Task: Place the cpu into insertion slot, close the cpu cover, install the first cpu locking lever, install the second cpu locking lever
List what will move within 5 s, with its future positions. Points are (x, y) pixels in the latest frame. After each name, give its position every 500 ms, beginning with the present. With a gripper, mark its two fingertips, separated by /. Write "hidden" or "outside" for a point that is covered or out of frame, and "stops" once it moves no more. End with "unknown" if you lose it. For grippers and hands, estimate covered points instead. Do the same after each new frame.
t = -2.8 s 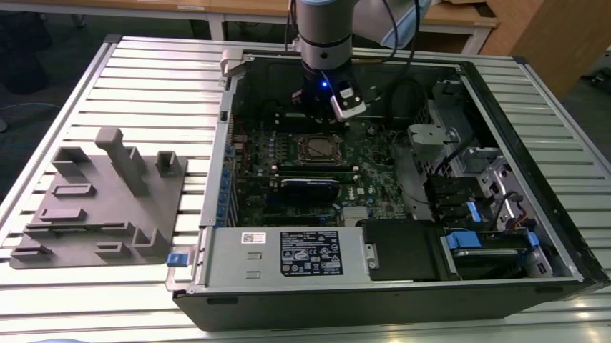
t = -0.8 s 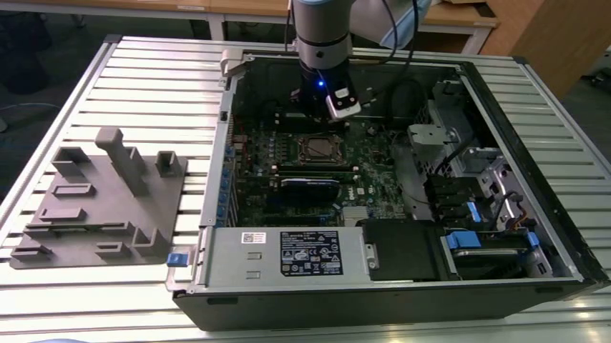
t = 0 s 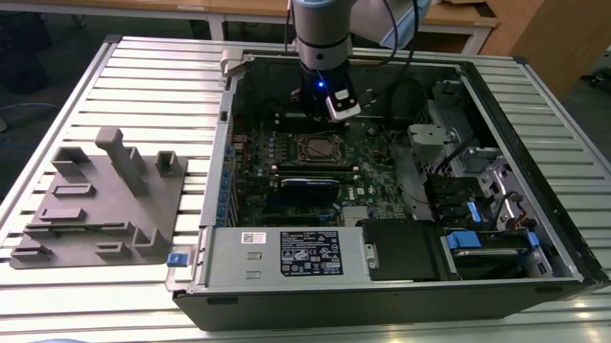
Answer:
gripper: (326, 133)/(326, 133) (326, 132)/(326, 132) (326, 132)/(326, 132) (326, 132)/(326, 132) (327, 129)/(326, 129) (327, 127)/(327, 127) (327, 126)/(327, 126) (327, 124)/(327, 124) stops

